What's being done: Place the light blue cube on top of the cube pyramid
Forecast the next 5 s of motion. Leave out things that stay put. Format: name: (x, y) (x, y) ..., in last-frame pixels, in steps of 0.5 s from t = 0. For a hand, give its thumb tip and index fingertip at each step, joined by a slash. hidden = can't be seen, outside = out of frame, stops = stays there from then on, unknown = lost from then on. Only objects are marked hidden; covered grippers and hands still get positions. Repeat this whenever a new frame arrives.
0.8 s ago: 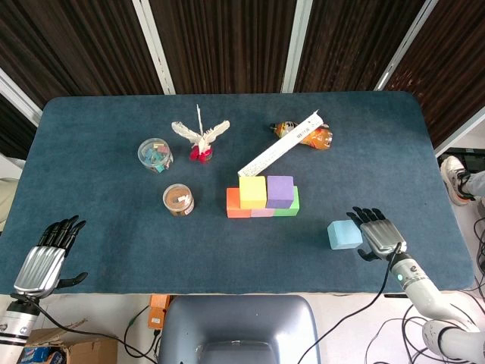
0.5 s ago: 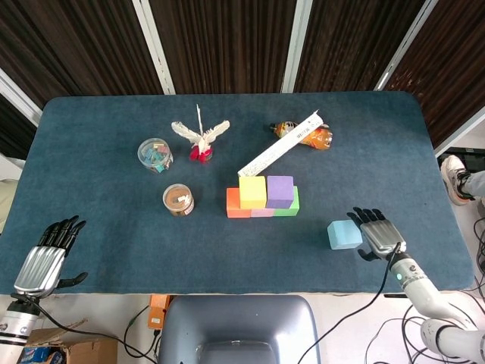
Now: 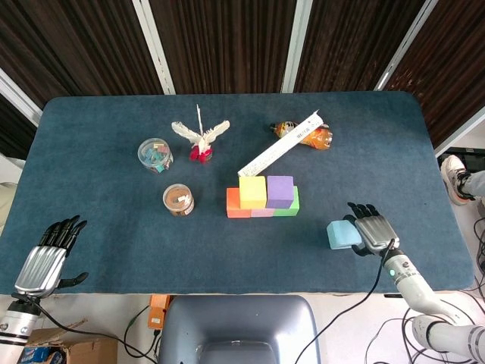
light blue cube: (344, 234) (340, 218) (323, 191) (293, 171) (278, 173) (275, 178) (276, 180) (274, 180) stops
right robot hand: (352, 246)/(344, 218) (349, 230)/(341, 201) (331, 205)/(325, 172) (300, 186)/(296, 152) (283, 186)/(280, 153) (280, 191)/(277, 159) (280, 193)/(276, 159) (279, 193)/(275, 161) stops

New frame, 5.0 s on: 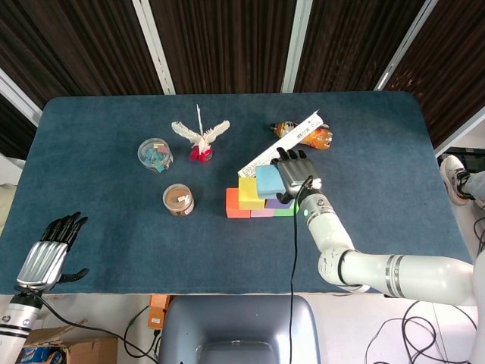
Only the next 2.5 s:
left robot hand: (88, 270)/(87, 218) (88, 270)/(87, 218) (88, 270)/(87, 218) (87, 270)/(85, 217) (86, 274)/(83, 221) (82, 280)/(78, 227)
right robot hand: (277, 194)/(271, 162) (276, 195)/(271, 163) (275, 196)/(269, 158) (281, 200)/(272, 157) (326, 216)/(314, 171) (411, 275)/(418, 232)

